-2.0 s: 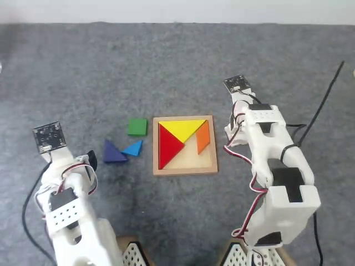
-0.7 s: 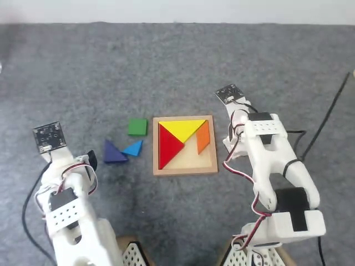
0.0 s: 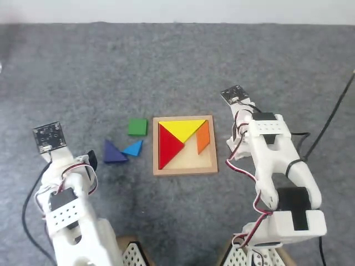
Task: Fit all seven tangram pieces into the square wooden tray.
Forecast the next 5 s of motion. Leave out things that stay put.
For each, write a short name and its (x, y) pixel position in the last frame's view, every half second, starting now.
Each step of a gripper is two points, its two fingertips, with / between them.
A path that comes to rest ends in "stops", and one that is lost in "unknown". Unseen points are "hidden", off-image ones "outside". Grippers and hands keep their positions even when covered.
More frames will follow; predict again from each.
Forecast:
right gripper: (235, 147)/(247, 142) (230, 146)/(242, 142) (219, 144)/(231, 140) (223, 148)/(234, 141) (229, 151)/(239, 143) (231, 150)/(242, 143) (234, 149)/(244, 142) (233, 147)/(244, 141) (226, 142)/(237, 137) (199, 141)/(211, 138) (185, 144)/(198, 143)

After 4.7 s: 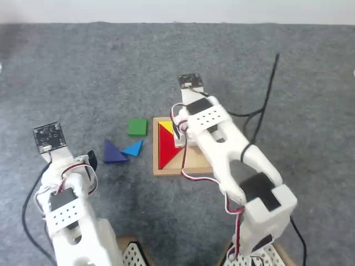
left gripper: (82, 156)/(92, 151) (82, 156)/(92, 151) (82, 156)/(92, 151) (82, 156)/(92, 151) (84, 143)/(105, 144) (99, 128)/(129, 133) (118, 125)/(149, 127) (120, 132)/(149, 133) (125, 124)/(144, 125) (124, 119)/(144, 120) (121, 123)/(145, 126)
right gripper: (186, 143)/(198, 141) (185, 144)/(198, 144) (182, 143)/(197, 143) (195, 119)/(212, 119) (233, 142)/(248, 142) (262, 160)/(274, 161) (267, 155)/(274, 156) stops

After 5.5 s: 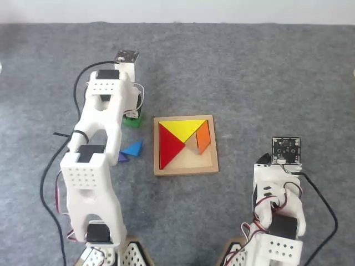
green square: (133, 118) (133, 118) (133, 119) (134, 120) (135, 121) (141, 125) (144, 127) (149, 126) stops
left gripper: (124, 114)/(139, 116) (124, 115)/(147, 118) (124, 116)/(146, 119) (125, 117)/(145, 120) (126, 118)/(145, 123) (132, 122)/(150, 129) (134, 122)/(150, 129) (149, 119)/(164, 126) (150, 112)/(165, 118) (149, 105)/(163, 109) (146, 102)/(161, 106)

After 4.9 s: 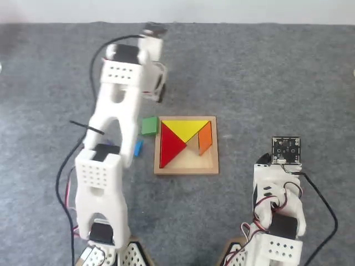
square wooden tray: (187, 146) (187, 146) (185, 145) (180, 144) stops
large red triangle: (171, 145) (171, 146) (170, 145) (164, 144) stops
large yellow triangle: (185, 129) (186, 129) (185, 128) (181, 127) (178, 126) hidden hidden hidden hidden hidden (178, 126)
orange parallelogram: (205, 139) (205, 139) (204, 139) (199, 137) (196, 135) stops
small tan triangle: (194, 144) (194, 144) (192, 144) (187, 142) (186, 141) hidden hidden hidden hidden hidden hidden
green square: (149, 126) (149, 127) (147, 126) (144, 122) (153, 119) (173, 153) (179, 158) stops
left gripper: (147, 99)/(160, 102) (142, 115)/(162, 120) (138, 124)/(161, 129) (136, 120)/(156, 125) (145, 117)/(164, 123) (165, 149)/(182, 159) (171, 154)/(189, 165) (173, 152)/(191, 163) (173, 151)/(196, 166) (173, 151)/(194, 164) (172, 150)/(189, 161)

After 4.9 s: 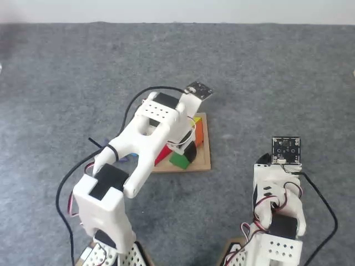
left gripper: (172, 151)/(191, 162) (171, 149)/(183, 157) (169, 150)/(178, 156) (171, 145)/(180, 150) (141, 109)/(161, 115) (117, 119)/(140, 119) (97, 142)/(120, 135) (101, 146)/(121, 141) (103, 147)/(119, 146) (110, 144)/(128, 152) (116, 141)/(138, 157)

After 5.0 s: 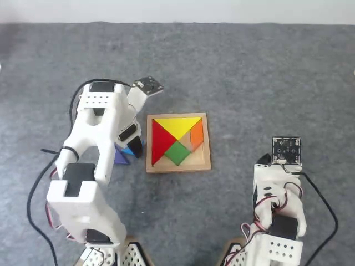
small light blue triangle: (134, 149) hidden hidden hidden (124, 123) (124, 124) (123, 126) hidden hidden hidden hidden
left gripper: (116, 141)/(138, 157) (124, 152)/(142, 167) (128, 148)/(141, 160) (122, 131)/(130, 139) (110, 121)/(118, 126) (115, 122)/(133, 125) (118, 124)/(131, 126) (135, 130)/(143, 135) (155, 137)/(159, 146) (165, 153)/(166, 163) (168, 158)/(169, 168)

